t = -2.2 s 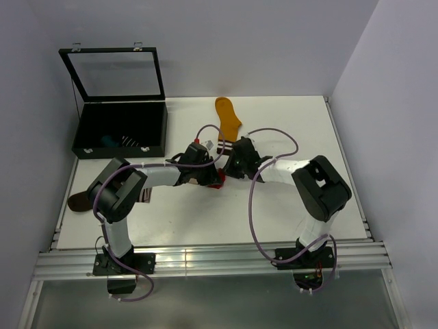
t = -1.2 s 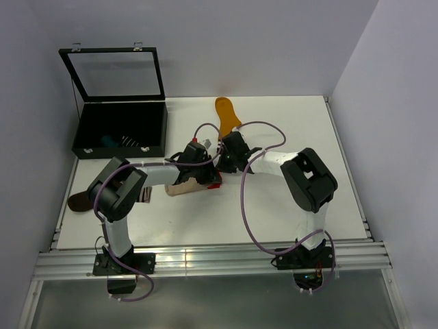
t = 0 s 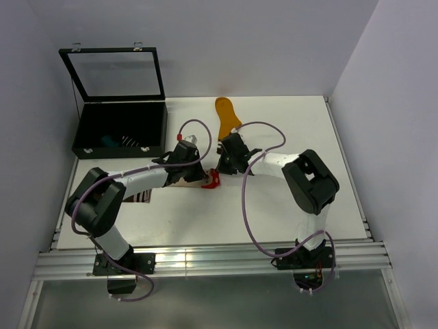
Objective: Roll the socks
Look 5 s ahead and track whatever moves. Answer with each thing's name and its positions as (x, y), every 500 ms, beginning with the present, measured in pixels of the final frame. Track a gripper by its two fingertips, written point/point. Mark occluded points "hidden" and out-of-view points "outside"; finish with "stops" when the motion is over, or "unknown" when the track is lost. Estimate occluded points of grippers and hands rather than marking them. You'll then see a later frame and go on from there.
beige and red sock: (193, 179) (195, 178) (197, 178) (197, 179) (198, 178) (197, 178) (194, 174) (191, 172) (188, 172) stops
robot's left gripper: (205, 176)/(206, 176) (206, 177)/(207, 177) (208, 177)/(209, 177) (217, 183)/(221, 184) (216, 182)/(222, 183) (218, 182)/(222, 183) (215, 181)/(215, 181) (208, 180)/(208, 180) (202, 181)/(202, 181) stops
robot's right gripper: (217, 170)/(217, 170) (219, 170)/(219, 171) (219, 171)/(220, 171) (220, 171)/(220, 171) (219, 171)/(220, 171) (219, 171)/(219, 171) (220, 171)/(222, 172) (217, 164)/(225, 167) (212, 172)/(220, 175) (208, 171)/(213, 173) (206, 169)/(207, 170)

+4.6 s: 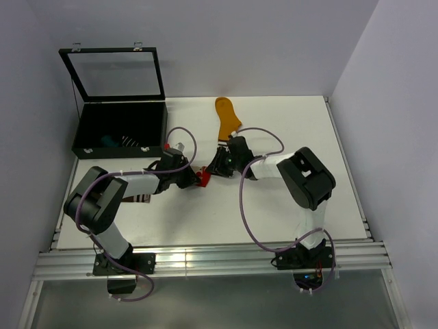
beige and red sock: (185, 172) (185, 172) (197, 170) (207, 167) (207, 167) (207, 167) (209, 165) (213, 156) (207, 155) stops
robot's left gripper: (201, 181)/(201, 181) (201, 181)/(201, 181) (209, 175)/(214, 174) (217, 170)/(223, 172) (220, 171)/(237, 178) (222, 176)/(230, 179) (225, 173)/(226, 174) (219, 168)/(220, 168) stops
robot's right gripper: (207, 170)/(212, 172) (207, 170)/(207, 170) (229, 168)/(229, 168) (234, 167)/(234, 167) (234, 168)/(234, 168) (235, 168)/(235, 168) (234, 168)/(234, 168) (237, 173)/(242, 177) (231, 171)/(236, 174) (225, 166)/(230, 170) (225, 163)/(229, 167)

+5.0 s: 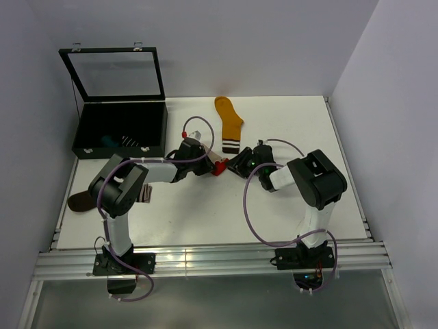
beige and red sock: (206, 156) (206, 158) (208, 160) (211, 160) (211, 162) (210, 164) (210, 164) (209, 165) (204, 165) (200, 166) (200, 167)
robot's left gripper: (216, 169)/(217, 169) (217, 169)/(217, 169) (210, 174)/(219, 172) (219, 170)/(232, 175) (223, 169)/(235, 176) (224, 173)/(233, 179) (229, 175)/(229, 175) (228, 172)/(228, 172) (219, 171)/(219, 171) (213, 176)/(213, 176) (212, 176)/(212, 176)
robot's right gripper: (225, 163)/(229, 167) (224, 164)/(225, 165) (228, 166)/(228, 166) (233, 165)/(233, 165) (233, 169)/(233, 169) (233, 170)/(233, 170) (233, 169)/(233, 169) (231, 160)/(239, 166) (234, 154)/(242, 161) (222, 162)/(229, 168) (214, 164)/(220, 169)

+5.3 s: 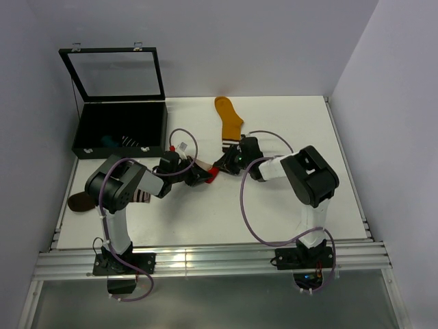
beige and red sock: (200, 167) (204, 166) (210, 166) (211, 166) (212, 165) (217, 162) (221, 159) (221, 160) stops
robot's left gripper: (213, 176)/(213, 176) (212, 174)/(220, 171) (216, 172)/(229, 176) (221, 171)/(230, 174) (225, 176)/(225, 176) (226, 178)/(226, 178) (230, 172)/(230, 172) (231, 173)/(231, 173) (219, 175)/(226, 176) (230, 169)/(238, 173) (227, 174)/(235, 178)
robot's right gripper: (213, 165)/(217, 167) (226, 165)/(227, 166) (231, 167)/(232, 168) (230, 168)/(232, 168) (231, 168)/(232, 169) (231, 168)/(232, 169) (236, 164)/(237, 165) stops

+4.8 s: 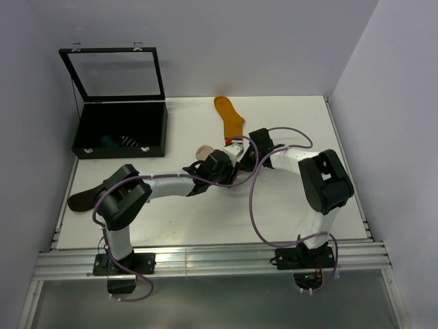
beige and red sock: (218, 162) (218, 161) (217, 161) (217, 161) (216, 161) (216, 162) (216, 162) (216, 161) (212, 160) (207, 159) (204, 160)
robot's left gripper: (229, 172)/(237, 177) (227, 172)/(235, 177) (226, 171)/(234, 176) (227, 171)/(236, 176) (226, 169)/(235, 174) (226, 169)/(235, 174) (224, 169)/(231, 173) (228, 172)/(228, 172) (221, 171)/(221, 171) (215, 171)/(215, 171) (214, 172)/(214, 172)
robot's right gripper: (238, 167)/(240, 167) (238, 166)/(239, 167) (237, 166)/(238, 167) (237, 166)/(238, 167) (236, 166)/(237, 167) (235, 166)/(237, 167) (235, 166)/(236, 167) (234, 166)/(236, 167) (233, 149)/(242, 156) (227, 158)/(236, 165) (219, 163)/(227, 169)

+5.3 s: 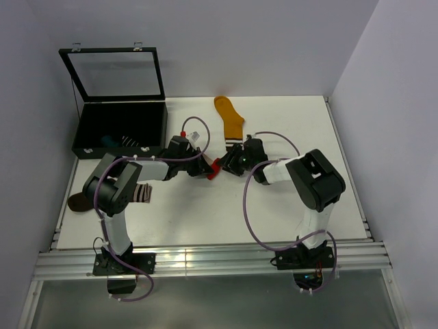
beige and red sock: (204, 160) (203, 161) (207, 162) (215, 163) (217, 163) (217, 164) (216, 162) (210, 164) (205, 168) stops
robot's left gripper: (214, 172)/(214, 172) (213, 173)/(214, 173) (212, 174)/(218, 172) (213, 166)/(230, 171) (220, 169)/(236, 176) (229, 174)/(232, 176) (230, 174)/(230, 175) (218, 171)/(218, 171) (211, 177)/(211, 176) stops
robot's right gripper: (216, 162)/(223, 167) (213, 163)/(216, 166) (219, 164)/(219, 165) (233, 165)/(233, 165) (234, 167)/(234, 167) (233, 167)/(233, 167) (231, 165)/(236, 168) (228, 157)/(236, 163) (221, 162)/(229, 168) (213, 165)/(220, 170) (214, 169)/(214, 169)

